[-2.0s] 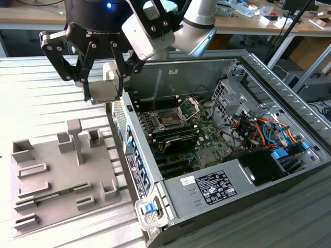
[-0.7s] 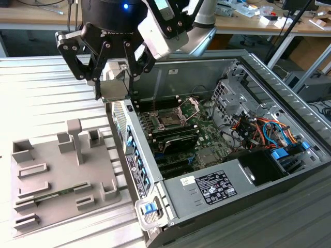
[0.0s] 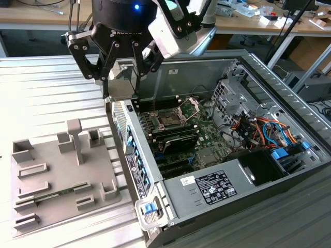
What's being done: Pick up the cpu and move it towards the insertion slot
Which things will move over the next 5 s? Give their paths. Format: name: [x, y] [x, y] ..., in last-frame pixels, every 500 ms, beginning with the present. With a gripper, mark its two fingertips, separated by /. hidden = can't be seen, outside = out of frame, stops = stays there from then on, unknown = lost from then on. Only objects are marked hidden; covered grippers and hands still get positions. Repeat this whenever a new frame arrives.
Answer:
square metallic CPU: [121, 89] [125, 89] [129, 89] [133, 88] [136, 88] [139, 88] [143, 87] [146, 87] [149, 87] [155, 86] [166, 85]
gripper: [134, 100]/[110, 105] [138, 99]/[114, 104] [141, 98]/[118, 103] [145, 98]/[122, 103] [148, 97]/[125, 102] [151, 97]/[128, 101] [154, 96]/[131, 101] [157, 96]/[134, 100] [159, 95]/[137, 100] [162, 95]/[140, 99] [170, 94]/[148, 98]

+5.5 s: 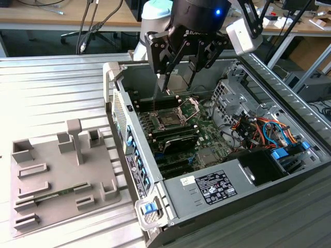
square metallic CPU: [176, 84] [179, 84] [182, 83] [185, 83] [189, 83] [193, 83] [196, 82] [200, 82] [203, 82] [207, 82] [211, 81]
gripper: [184, 91]/[163, 95] [186, 91]/[166, 95] [189, 90]/[169, 94] [192, 90]/[173, 94] [195, 90]/[175, 93] [198, 89]/[179, 93] [201, 88]/[183, 92] [205, 88]/[187, 92] [208, 87]/[190, 91] [212, 87]/[194, 90] [215, 86]/[197, 90]

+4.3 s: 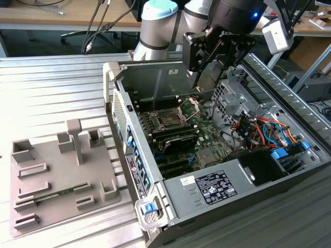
square metallic CPU: [205, 82] [209, 81] [213, 81] [216, 81] [219, 80] [222, 80] [224, 80] [227, 80] [230, 80] [232, 79] [232, 79]
gripper: [211, 87]/[193, 91] [214, 87]/[196, 90] [216, 86]/[199, 90] [219, 86]/[202, 89] [222, 85]/[205, 89] [225, 85]/[208, 88] [227, 84]/[210, 88] [230, 84]/[213, 87] [233, 84]/[216, 87] stops

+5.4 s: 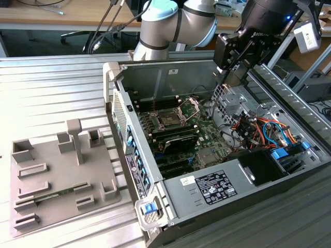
square metallic CPU: [232, 79] [231, 78] [230, 77] [229, 75] [228, 74] [227, 73] [226, 72] stops
gripper: [235, 83]/[219, 86] [235, 83]/[218, 86] [233, 81]/[217, 84] [232, 79]/[216, 83] [231, 79]/[215, 82] [230, 78]/[215, 81] [230, 77]/[214, 80] stops

